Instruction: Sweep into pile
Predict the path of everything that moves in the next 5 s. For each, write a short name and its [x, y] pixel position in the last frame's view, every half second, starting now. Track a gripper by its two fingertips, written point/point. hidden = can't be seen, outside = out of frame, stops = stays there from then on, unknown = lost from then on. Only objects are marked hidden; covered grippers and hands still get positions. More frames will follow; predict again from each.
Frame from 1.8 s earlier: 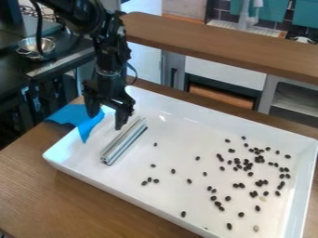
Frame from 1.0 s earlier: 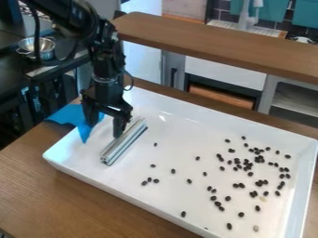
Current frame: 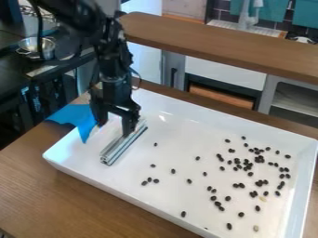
silver metal bar: [124, 141] [124, 141] [124, 141] [125, 146] [131, 154] [139, 160] [164, 169] [203, 191] [236, 213] [216, 189] [180, 145]
dark beans: [237, 176] [237, 176] [237, 176] [237, 176] [237, 176] [238, 175] [241, 172] [245, 179] [253, 187] stops
black robot gripper: [101, 126]/[126, 137] [102, 133]/[127, 144] [108, 141]/[125, 149] [112, 149]/[125, 157] [117, 158]/[130, 166] [126, 165]/[139, 173] [151, 173]/[165, 184] [191, 199]/[207, 209] [221, 222]/[239, 234] [201, 193]/[219, 202] [165, 147]/[182, 154]

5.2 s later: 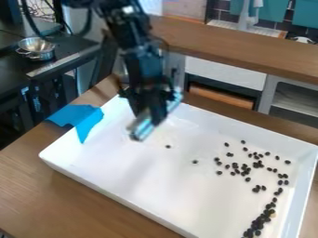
silver metal bar: [156, 115] [131, 114] [138, 136] [162, 145] [186, 155] [210, 165] [220, 162] [227, 156] [233, 150] [220, 146] [193, 145]
dark beans: [255, 187] [255, 187] [255, 187] [256, 187] [256, 187] [257, 187] [259, 188] [262, 190] [266, 191] stops
black robot gripper: [141, 117]/[157, 125] [116, 116]/[132, 122] [127, 139]/[142, 145] [151, 149]/[167, 155] [175, 159]/[192, 165] [200, 169]/[217, 175] [210, 166]/[227, 172] [216, 160]/[234, 166] [222, 154]/[240, 160] [208, 151]/[226, 156] [181, 150]/[197, 156]

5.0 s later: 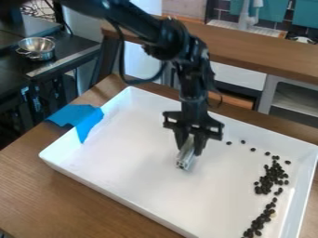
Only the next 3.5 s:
silver metal bar: [193, 145] [203, 150] [212, 150] [225, 153] [241, 159] [266, 171] [216, 152] [154, 140]
dark beans: [267, 191] [268, 191] [269, 189] [270, 188] [272, 189] [276, 195] [276, 197] [276, 198]
black robot gripper: [181, 150]/[197, 156] [192, 156]/[208, 161] [201, 156]/[218, 162] [214, 160]/[231, 166] [230, 165]/[247, 172] [254, 177]/[271, 185] [204, 157]/[220, 164] [141, 144]/[156, 151]

